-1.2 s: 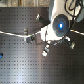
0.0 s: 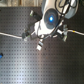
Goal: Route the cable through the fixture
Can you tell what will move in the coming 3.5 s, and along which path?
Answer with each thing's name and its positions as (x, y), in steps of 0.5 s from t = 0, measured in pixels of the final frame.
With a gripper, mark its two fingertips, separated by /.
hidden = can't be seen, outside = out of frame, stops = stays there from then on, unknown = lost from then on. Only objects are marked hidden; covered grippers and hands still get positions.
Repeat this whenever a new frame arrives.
white cable with colored marks: (42, 31) (42, 31) (42, 31) (42, 30) (42, 30) (42, 30) (42, 29) (42, 29)
robot's right gripper: (47, 29)/(48, 29) (47, 27)/(47, 27) (47, 27)/(47, 26) (51, 26)/(52, 25) (50, 23)/(51, 22) (49, 22)/(50, 21) (48, 21)/(48, 20) (45, 20)/(45, 19)

